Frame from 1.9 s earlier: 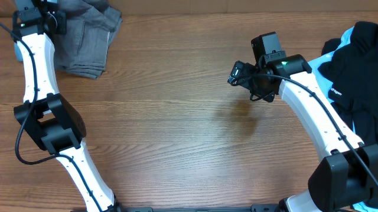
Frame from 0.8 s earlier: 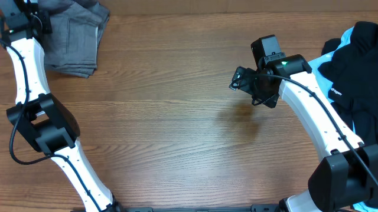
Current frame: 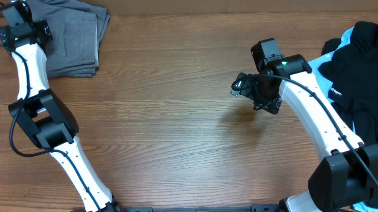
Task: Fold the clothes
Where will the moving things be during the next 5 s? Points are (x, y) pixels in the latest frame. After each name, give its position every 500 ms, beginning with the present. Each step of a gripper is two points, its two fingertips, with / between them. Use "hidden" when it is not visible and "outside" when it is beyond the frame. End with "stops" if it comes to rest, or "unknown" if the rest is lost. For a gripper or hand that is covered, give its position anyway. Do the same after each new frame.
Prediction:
robot's left gripper: (9, 35)/(39, 29) (31, 8)/(38, 7) (37, 45)/(49, 43) (12, 34)/(40, 25) (16, 4)/outside (58, 38)/(91, 29) (62, 66)/(99, 63) (86, 100)/(119, 100) (97, 108)/(125, 105) (104, 114)/(129, 107) (110, 121)/(132, 112)
robot's right gripper: (236, 94)/(262, 107) (237, 98)/(264, 110) (236, 98)/(264, 111) (230, 102)/(257, 113) (233, 88)/(263, 100) (243, 104)/(275, 115) (249, 110)/(278, 123) (255, 91)/(283, 107) (219, 90)/(251, 85) (216, 106)/(246, 96) (223, 102)/(254, 94)

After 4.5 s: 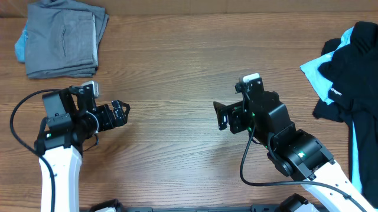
robot's left gripper: (104, 114)/(129, 107) (110, 121)/(132, 112) (111, 122)/(133, 113) (110, 122)/(132, 114) (110, 123)/(132, 114) (110, 123)/(132, 114) (110, 123)/(132, 114) (110, 123)/(132, 114) (107, 123)/(130, 114) (111, 119)/(140, 121) (108, 123)/(138, 126)
robot's right gripper: (216, 106)/(246, 96) (223, 102)/(254, 94) (253, 104)/(282, 98) (254, 122)/(282, 114) (262, 123)/(291, 118) (267, 122)/(297, 117) stops

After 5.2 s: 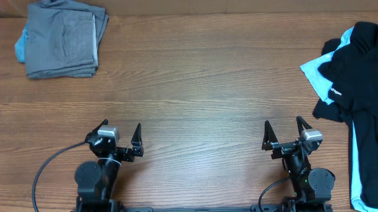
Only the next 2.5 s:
robot's left gripper: (108, 121)/(139, 124) (102, 125)/(133, 124) stops

